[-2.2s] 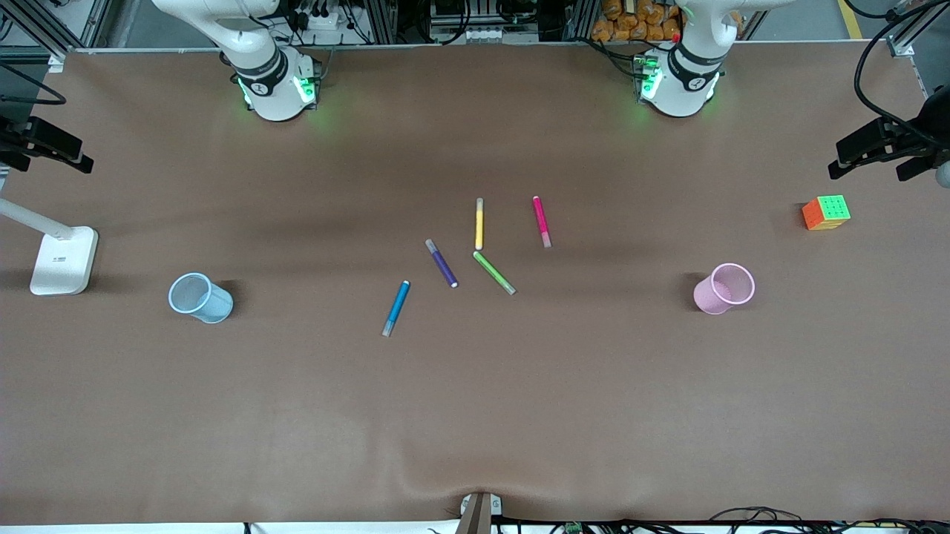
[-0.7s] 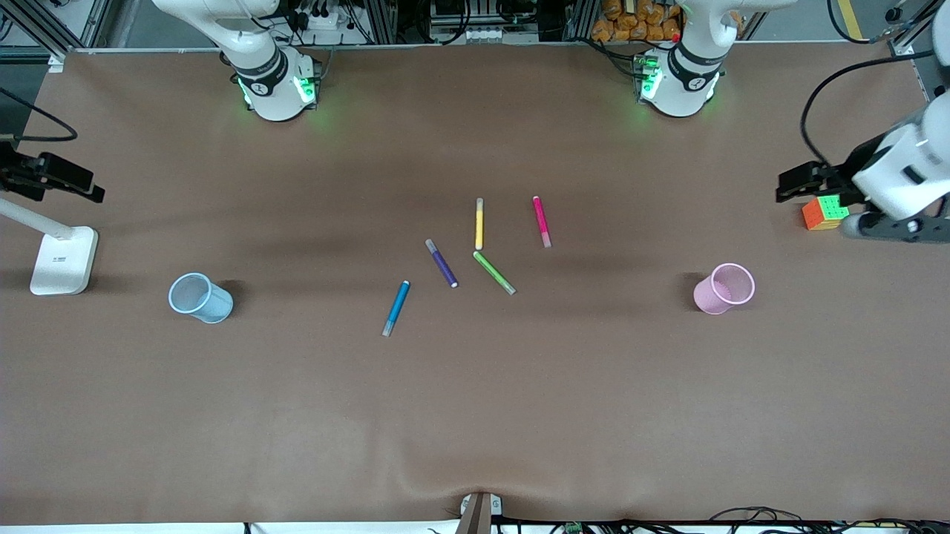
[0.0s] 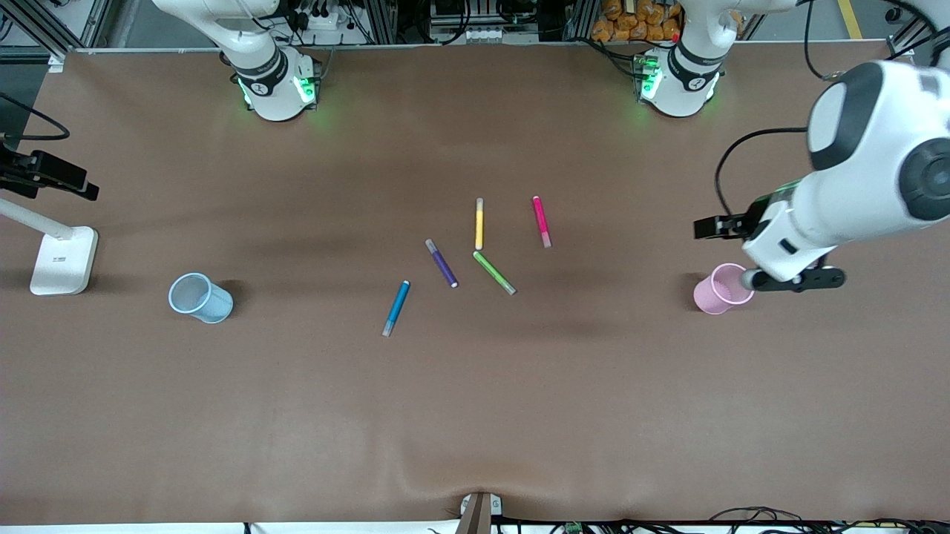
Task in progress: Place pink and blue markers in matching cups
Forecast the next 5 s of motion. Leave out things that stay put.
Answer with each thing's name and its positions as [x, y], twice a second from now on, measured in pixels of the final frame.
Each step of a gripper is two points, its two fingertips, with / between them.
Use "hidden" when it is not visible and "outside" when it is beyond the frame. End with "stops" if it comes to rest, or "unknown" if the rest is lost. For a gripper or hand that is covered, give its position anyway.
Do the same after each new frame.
pink marker: [542, 221] [542, 221] [542, 221] [542, 221] [542, 221] [542, 221] hidden [542, 224] [579, 231] [615, 237] [681, 260]
blue marker: [396, 309] [396, 309] [396, 309] [396, 309] [396, 309] [396, 309] [396, 309] [396, 309] [394, 309] [392, 308] [361, 318]
robot's left gripper: [701, 235]/[752, 232] [640, 247]/[688, 240] [581, 251]/[625, 240] [544, 246]/[583, 233] [540, 247]/[576, 234] [530, 246]/[564, 233] [535, 245]/[558, 236] [542, 243]/[549, 241] [562, 244]/[569, 242] [628, 265]/[635, 262] [696, 289]/[704, 286]
robot's right gripper: [39, 193]/[95, 195] [65, 208]/[119, 209] [123, 264]/[171, 263] [208, 316]/[250, 315] [274, 320]/[314, 324] [353, 311]/[393, 317] [369, 316]/[407, 321] [369, 317]/[407, 322] [369, 319]/[407, 323] [376, 329]/[388, 329] [360, 343]/[367, 342]

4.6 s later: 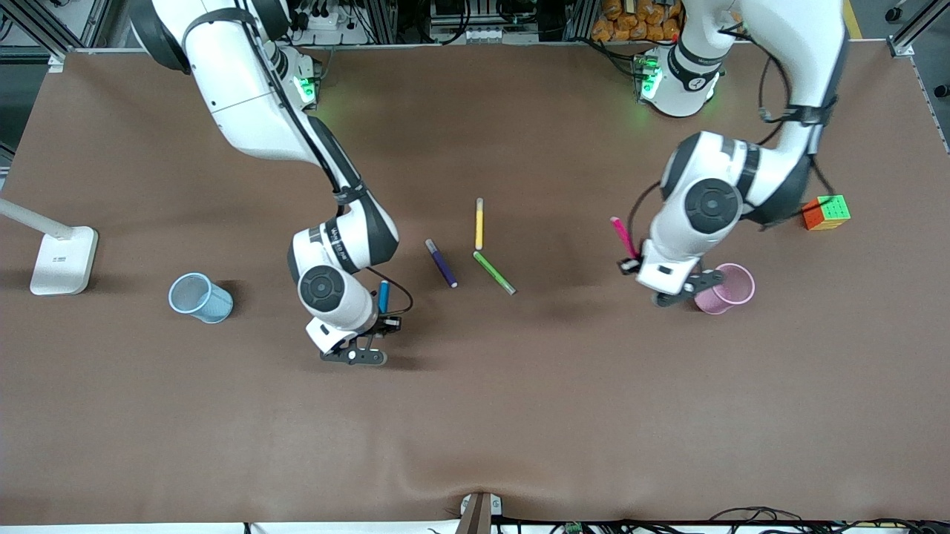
pink marker: [628, 242] [689, 264] hidden hidden hidden hidden hidden hidden [731, 292] stops
blue marker: [383, 307] [357, 320] hidden hidden hidden [175, 309] [179, 305] [184, 301] [190, 301] stops
robot's left gripper: [641, 269]/[648, 266] [704, 291]/[712, 288] [751, 305]/[760, 303] [762, 316]/[772, 314] [755, 314]/[763, 312] [744, 311]/[753, 309] [740, 313]/[759, 308] [738, 325]/[785, 311] [748, 324]/[799, 313] [748, 264]/[802, 259] [746, 217]/[801, 220]
robot's right gripper: [375, 331]/[383, 331] [358, 345]/[365, 343] [323, 363]/[330, 358] [285, 352]/[291, 347] [225, 334]/[229, 326] [180, 321]/[183, 312] [160, 313]/[162, 304] [182, 305]/[183, 296] [190, 300]/[191, 292] [189, 308]/[190, 287] [143, 331]/[154, 284]

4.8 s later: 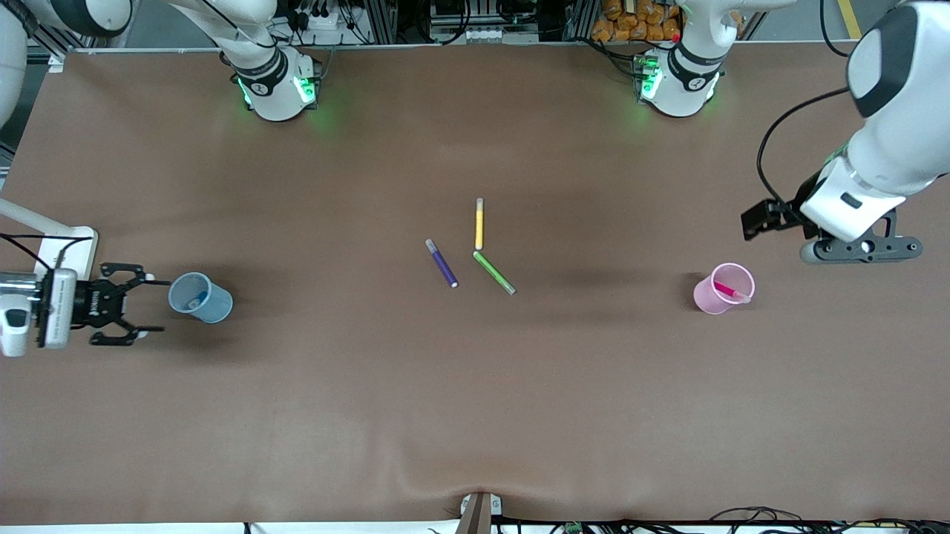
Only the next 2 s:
robot's left gripper: [750, 238]/[805, 236] [752, 198]/[808, 201] [778, 200]/[836, 204] [780, 195]/[839, 199] [786, 195]/[846, 198]
robot's right gripper: [166, 326]/[171, 286] [113, 327]/[134, 280] [58, 289]/[110, 251] [48, 221]/[107, 212] [40, 187]/[95, 188]

